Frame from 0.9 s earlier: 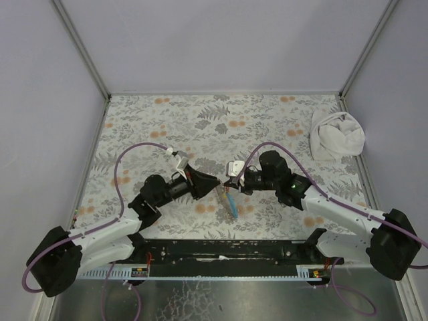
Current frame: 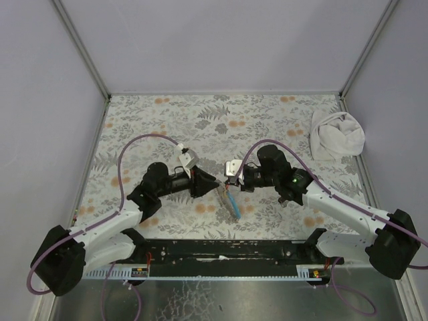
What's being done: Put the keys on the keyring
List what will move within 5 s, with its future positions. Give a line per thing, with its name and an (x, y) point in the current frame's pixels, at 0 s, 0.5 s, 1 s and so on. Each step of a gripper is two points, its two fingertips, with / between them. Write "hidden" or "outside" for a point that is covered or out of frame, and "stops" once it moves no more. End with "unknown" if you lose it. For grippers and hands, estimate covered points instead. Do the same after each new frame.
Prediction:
key with yellow tag: (224, 191) (225, 193) (225, 194) (226, 195) (228, 196) (229, 195) (230, 195) (231, 199) (232, 200) (232, 200) (230, 196)
robot's left gripper: (218, 180)/(220, 184) (221, 187)/(222, 191) (221, 184)/(222, 189) (222, 187)/(223, 191) (224, 187)/(224, 187) (224, 185)/(224, 186) (224, 186)/(224, 190) (223, 186)/(224, 191) (224, 186)/(224, 190) (226, 189)/(226, 189) (227, 184)/(227, 184)

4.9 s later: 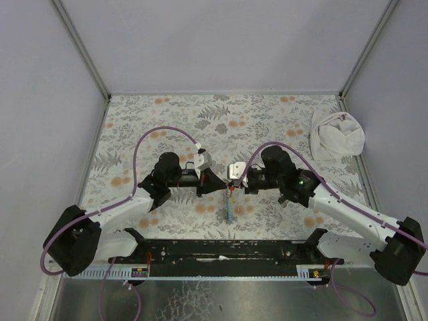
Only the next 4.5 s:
large metal keyring with blue grip: (229, 204) (228, 202) (232, 204) (229, 204) (224, 203) (218, 195) (215, 190) stops
key with red tag: (231, 189) (231, 188) (233, 190) (232, 188) (228, 184) (221, 175) (218, 172) stops
key with yellow tag: (230, 197) (231, 196) (232, 196) (231, 195) (225, 192) (218, 182) (214, 179) stops
robot's left gripper: (227, 185)/(227, 185) (227, 182)/(227, 182) (227, 182)/(227, 182) (223, 177)/(225, 179) (214, 176)/(218, 181) (202, 177)/(208, 181) (191, 172)/(200, 176) (186, 170)/(196, 173) (174, 168)/(193, 170) (159, 159)/(178, 158)
robot's right gripper: (229, 184)/(229, 184) (230, 184)/(230, 184) (229, 187)/(229, 187) (229, 185)/(229, 185) (223, 181)/(223, 181) (216, 166)/(216, 166) (209, 167)/(212, 163) (225, 160)/(237, 151) (256, 160)/(277, 151) (278, 161)/(303, 155)

